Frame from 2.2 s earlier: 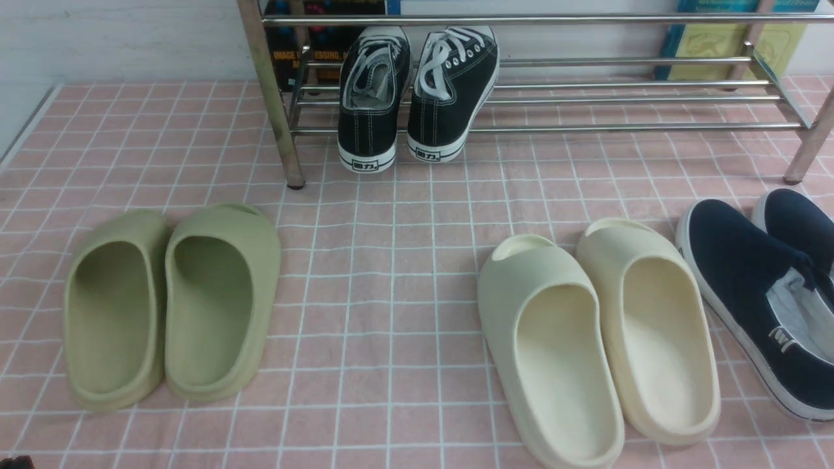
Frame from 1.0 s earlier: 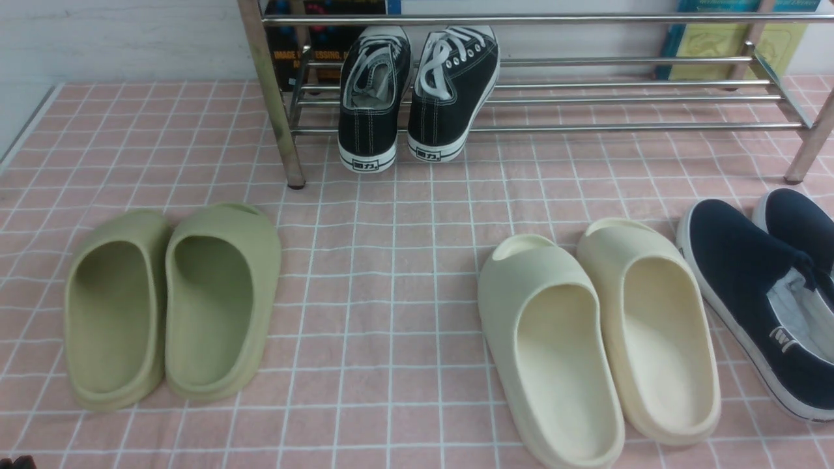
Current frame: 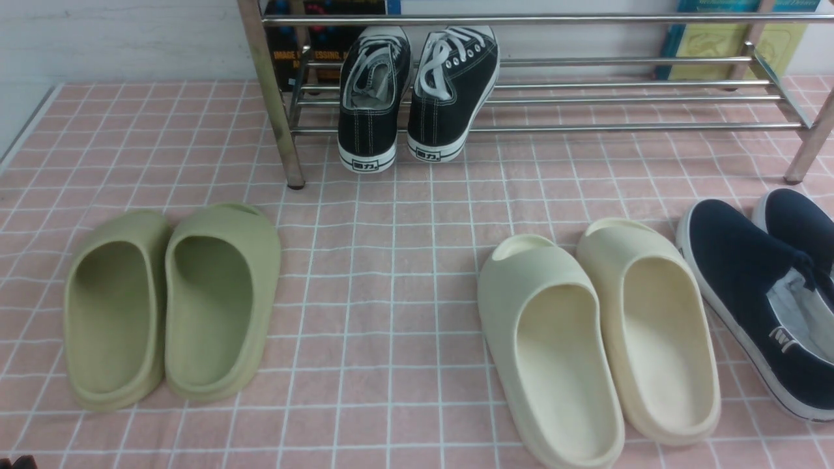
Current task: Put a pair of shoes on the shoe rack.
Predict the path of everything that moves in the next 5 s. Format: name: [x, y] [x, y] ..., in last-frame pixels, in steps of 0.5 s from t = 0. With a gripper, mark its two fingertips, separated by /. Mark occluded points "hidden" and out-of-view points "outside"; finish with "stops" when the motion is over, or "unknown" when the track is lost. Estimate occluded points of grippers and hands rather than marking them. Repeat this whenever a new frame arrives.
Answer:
navy canvas shoe: [770, 307] [770, 307] [770, 307] [770, 227] [715, 142] [673, 111] [643, 98] [633, 94] stops
navy canvas shoe: [824, 283] [824, 283] [824, 283] [824, 283] [824, 283] [824, 283] [824, 283] [824, 283] [824, 283] [819, 249] [794, 180]
robot's right gripper: outside outside [752, 357]/[803, 335] [784, 284]/[789, 282] [707, 173]/[711, 172] [628, 112]/[632, 111] [613, 94]/[641, 86] [723, 178]/[771, 164] outside outside [782, 183]/[785, 183]

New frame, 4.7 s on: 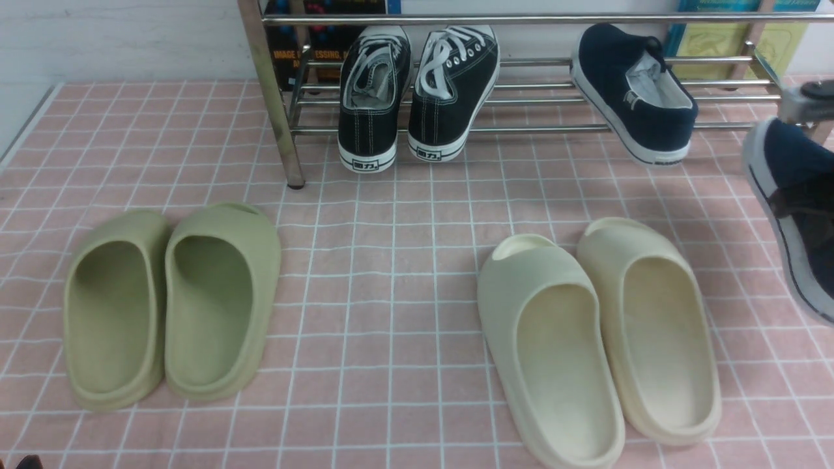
navy canvas shoe: [816, 219] [774, 146] [739, 98] [722, 94] stops
robot's right gripper: [811, 239]/[814, 238] [766, 156]/[769, 155] [729, 112]/[731, 112] [704, 97]/[718, 92] [774, 66]/[801, 58] outside outside outside outside outside outside

